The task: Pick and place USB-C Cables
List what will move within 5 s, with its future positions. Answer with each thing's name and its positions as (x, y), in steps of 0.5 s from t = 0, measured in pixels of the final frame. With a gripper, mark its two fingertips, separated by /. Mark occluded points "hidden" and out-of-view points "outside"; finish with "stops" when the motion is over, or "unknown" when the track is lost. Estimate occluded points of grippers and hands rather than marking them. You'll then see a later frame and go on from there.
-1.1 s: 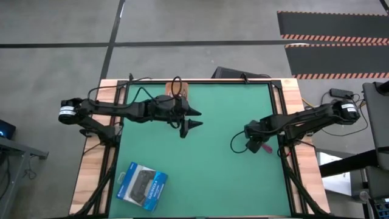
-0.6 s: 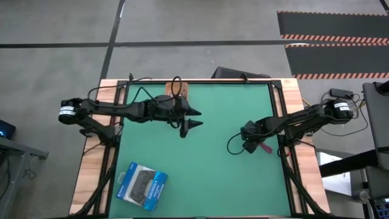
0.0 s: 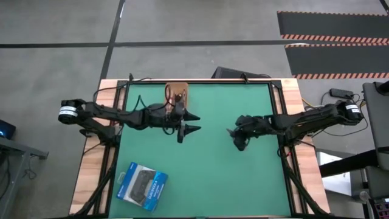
pink coiled USB-C cable: (233, 134) (213, 128) (197, 108) (184, 100) stops
robot's left gripper: (200, 118)/(201, 126) (200, 122)/(201, 130) (189, 113)/(188, 123) (172, 103)/(173, 113) (165, 104)/(167, 114) (164, 105)/(166, 115) (164, 105)/(166, 115) (164, 105)/(166, 115) (164, 105)/(166, 115) (164, 105)/(166, 115) (165, 111)/(165, 122)
robot's right gripper: (228, 136)/(228, 136) (211, 124)/(211, 124) (196, 104)/(196, 103) (180, 86)/(181, 86) (175, 85)/(175, 85) (174, 87)/(175, 87) (176, 88)/(177, 88) (176, 88)/(177, 88) (177, 88)/(179, 88) (176, 87)/(180, 88) (174, 102)/(176, 100)

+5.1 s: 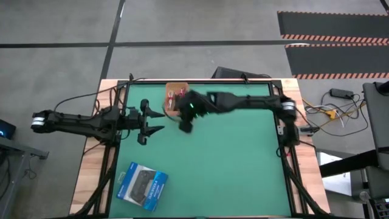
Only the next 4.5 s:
robot's left gripper: (165, 115)/(164, 125) (157, 123)/(157, 126) (152, 126)/(152, 126) (151, 128)/(151, 128) (153, 130)/(153, 130) (153, 132)/(153, 132) stops
robot's right gripper: (176, 111)/(177, 108) (202, 131)/(202, 130) (227, 128)/(227, 127) (241, 115)/(241, 114) (248, 115)/(248, 115) (251, 117)/(251, 117) (251, 122)/(251, 122) stops

